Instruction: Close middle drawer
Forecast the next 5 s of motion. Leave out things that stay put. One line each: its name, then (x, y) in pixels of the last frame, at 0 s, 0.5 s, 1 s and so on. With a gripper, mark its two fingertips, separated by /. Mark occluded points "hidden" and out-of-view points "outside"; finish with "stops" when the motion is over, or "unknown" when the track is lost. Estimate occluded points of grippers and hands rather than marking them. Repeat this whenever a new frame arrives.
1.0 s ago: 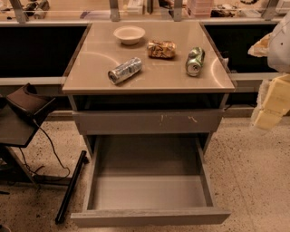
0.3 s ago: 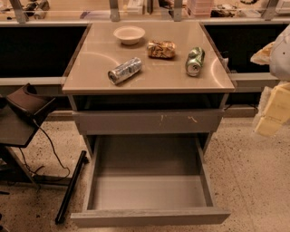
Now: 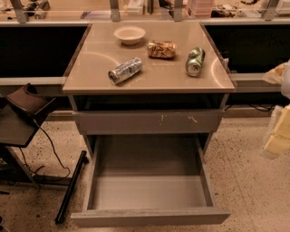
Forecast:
robot gripper: (264, 77)/(266, 156) (270, 104)/(271, 183) (266, 119)/(264, 196) (256, 157)/(251, 226) (254, 173)/(249, 230) (251, 185)/(247, 230) (244, 204)/(238, 230) (233, 222)/(225, 230) (216, 226)/(208, 230) (200, 226)/(192, 230) (192, 223)/(184, 230)

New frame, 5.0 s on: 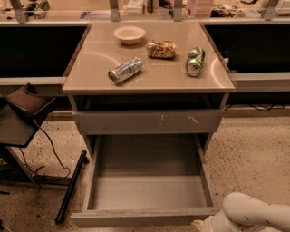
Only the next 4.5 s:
gray wooden drawer: (150, 179) (150, 173) (149, 165) (149, 157) (149, 147) (149, 146) (148, 144) (148, 141) (149, 139) (148, 134)
robot gripper: (192, 223)/(184, 230) (192, 214)/(184, 230) (189, 202)/(181, 228) (185, 189)/(176, 223) (173, 174)/(163, 211) (173, 173)/(163, 210) (172, 170)/(163, 205) (172, 166)/(163, 198) (173, 162)/(163, 193) (169, 155)/(157, 186)

